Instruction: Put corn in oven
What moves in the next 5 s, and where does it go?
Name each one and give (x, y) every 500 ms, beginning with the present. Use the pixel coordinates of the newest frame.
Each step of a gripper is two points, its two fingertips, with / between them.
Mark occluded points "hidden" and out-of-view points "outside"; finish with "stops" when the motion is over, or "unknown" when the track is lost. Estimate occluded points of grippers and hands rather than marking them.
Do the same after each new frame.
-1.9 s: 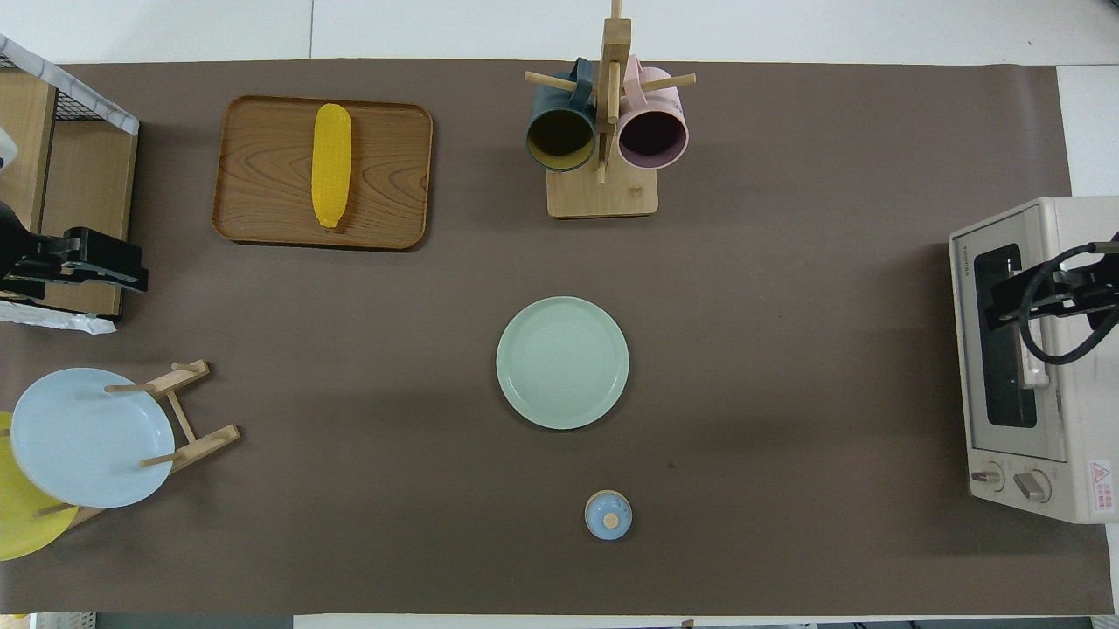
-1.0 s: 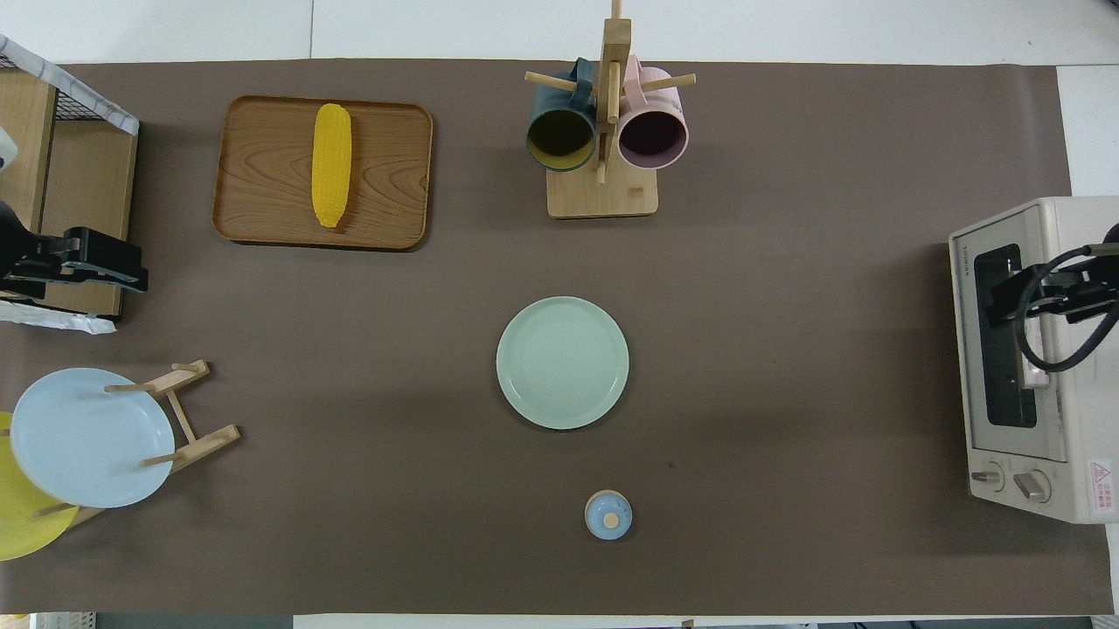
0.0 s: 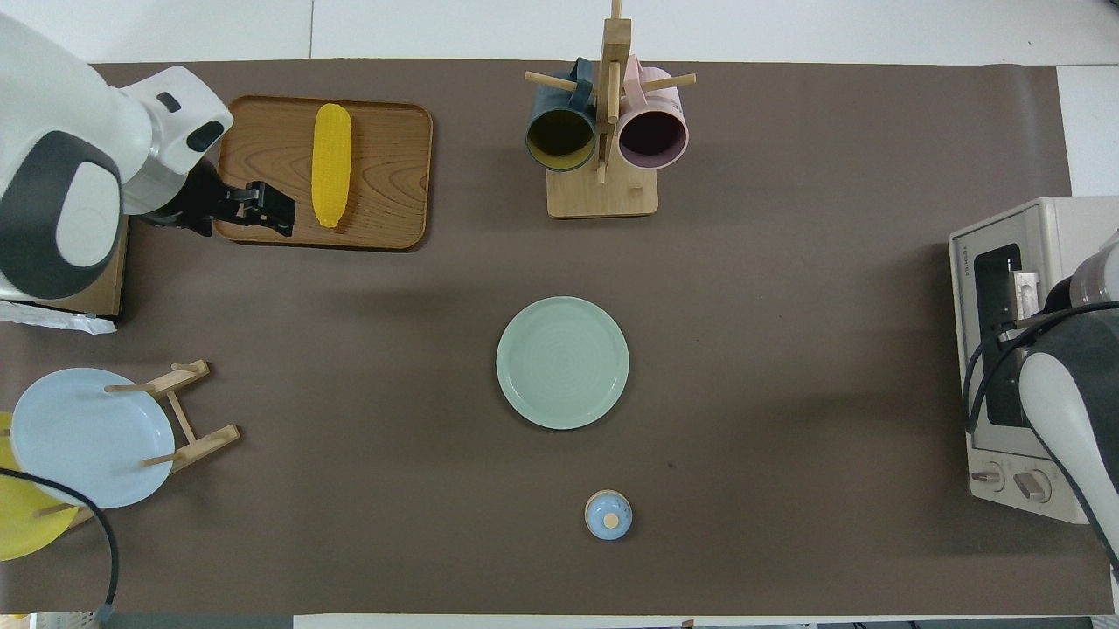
yellow corn cob: (330, 164) (330, 164) (330, 164) (330, 164) (329, 165) (318, 163) (357, 209) (519, 331) (564, 366) stops
oven door with glass window: (1009, 332) (1009, 332) (1002, 332) (966, 335) (933, 338) (909, 341) stops
robot's left gripper: (285, 222)/(210, 223) (347, 166)/(286, 166) (354, 159)/(296, 158) (357, 155)/(302, 152) (350, 156)/(314, 154) (339, 153)/(304, 151) (373, 199)/(331, 199) (547, 314)/(506, 315) (590, 355)/(553, 355) (588, 351)/(546, 350) (545, 302)/(479, 306)
robot's right gripper: (1023, 340)/(1022, 340) (1047, 350)/(1046, 351) (1037, 349)/(1036, 349) (963, 348)/(962, 349) (880, 346)/(880, 346) (842, 348)/(841, 348) (832, 342)/(828, 342) (822, 317)/(782, 321) (847, 317)/(781, 323) stops

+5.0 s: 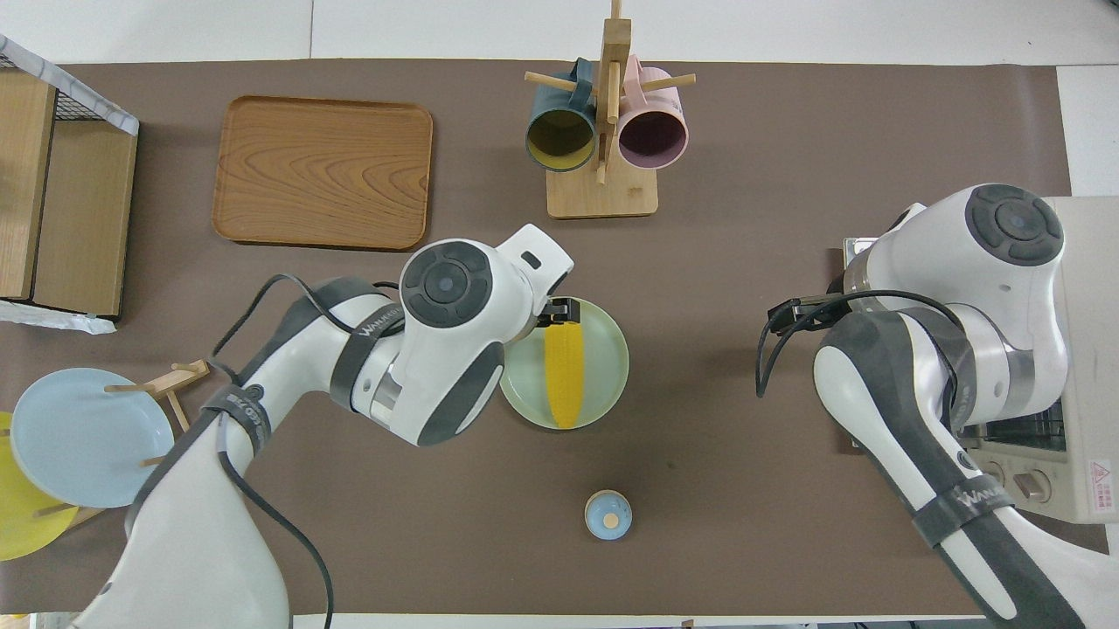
yellow corn cob: (563, 363) (561, 362) (561, 362) (561, 362) (561, 362) (577, 356) (614, 339) hidden hidden hidden hidden
pale green plate: (563, 362) (563, 362) (563, 362) (563, 362) (563, 362) (579, 355) (607, 341) (736, 324) (887, 313) (1012, 322) (1011, 329)
robot's left gripper: (553, 310)/(489, 313) (464, 245)/(389, 257) (295, 220)/(212, 227) (215, 254)/(124, 257) (177, 293)/(81, 291) (169, 282)/(76, 283) (178, 274)/(87, 276) (178, 271)/(87, 272) (179, 268)/(88, 270) stops
robot's right gripper: (847, 321)/(781, 327) (794, 305)/(727, 315) (635, 305)/(560, 307) (514, 332)/(450, 337) (521, 353)/(479, 359) (511, 370)/(508, 371) (547, 353)/(545, 353) (636, 326)/(634, 326) (801, 330)/(799, 331) (897, 339)/(895, 339) (897, 351)/(895, 352)

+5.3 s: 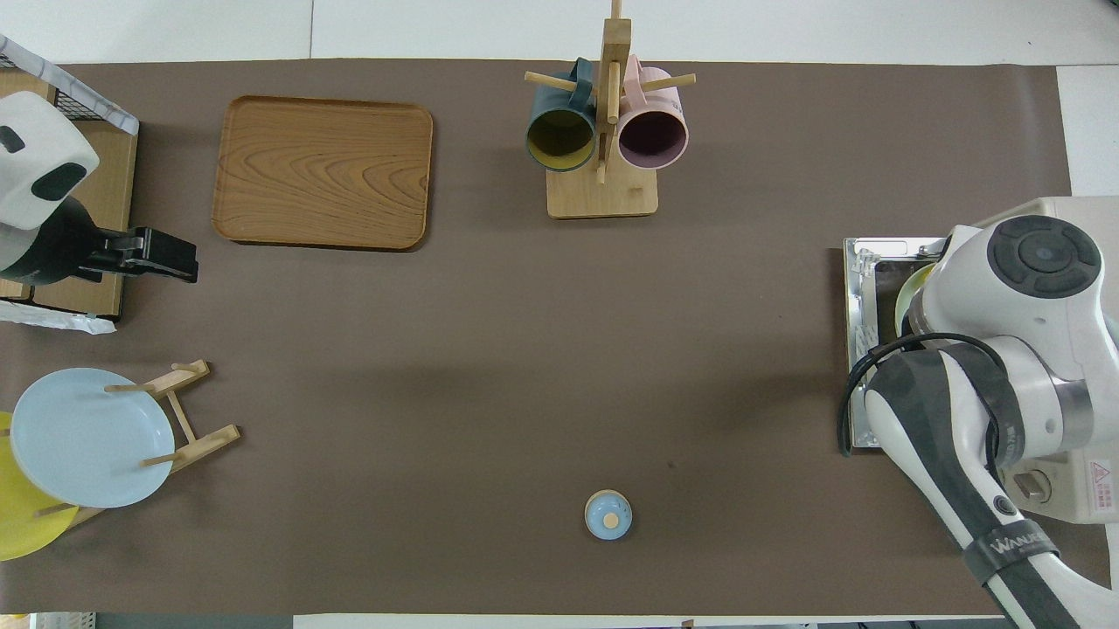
yellow corn cob: (960, 314) (976, 317) hidden hidden (988, 328) (988, 328) (989, 328) (990, 328) hidden hidden hidden
pale green plate: (967, 323) (980, 323) hidden hidden (986, 325) (986, 325) (987, 325) (988, 325) hidden (1060, 320) (1060, 320)
oven door with glass window: (906, 342) (906, 342) (906, 342) (906, 342) (906, 342) (906, 342) (907, 342) (924, 339) (971, 334) (1009, 332) (1009, 332)
robot's right gripper: (906, 352)/(905, 353) (930, 358)/(924, 360) (935, 347)/(901, 362) (851, 370)/(850, 371) (821, 394)/(821, 394) (825, 400)/(825, 400) (842, 402)/(841, 403) (866, 395)/(865, 395) (997, 376)/(996, 377) (1077, 369)/(1076, 369) (1090, 339)/(1060, 349)

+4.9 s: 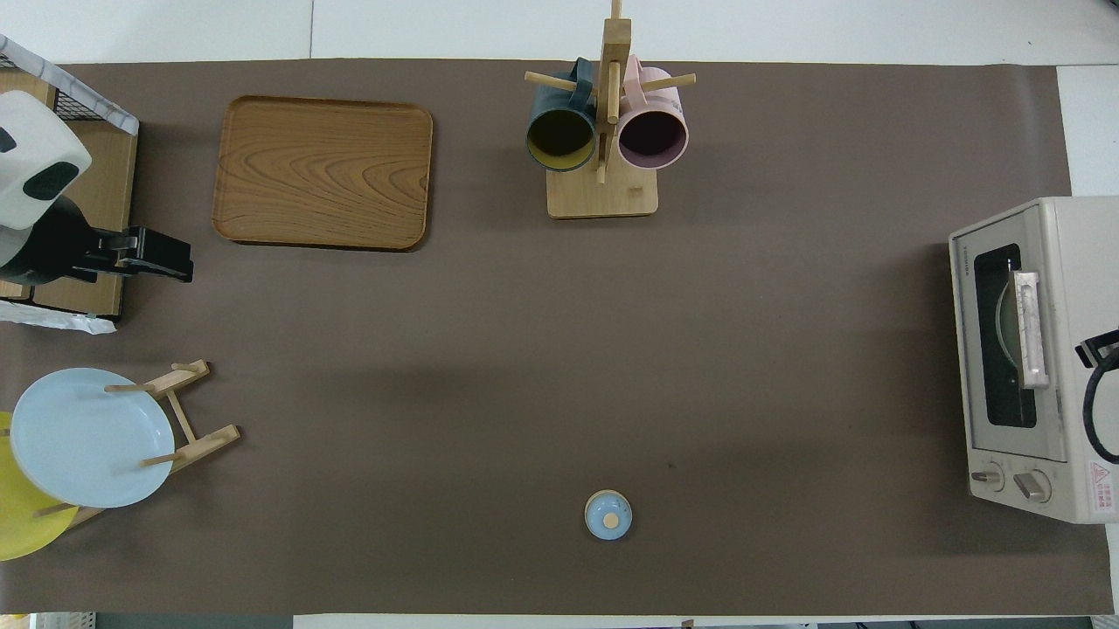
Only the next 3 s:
robot's right gripper: (1108, 348)/(1089, 355) (1011, 329)/(947, 342) (1015, 324)/(932, 338) (1023, 322)/(939, 335) (1040, 323)/(955, 334) (1054, 324)/(968, 333) (1053, 324)/(968, 333)

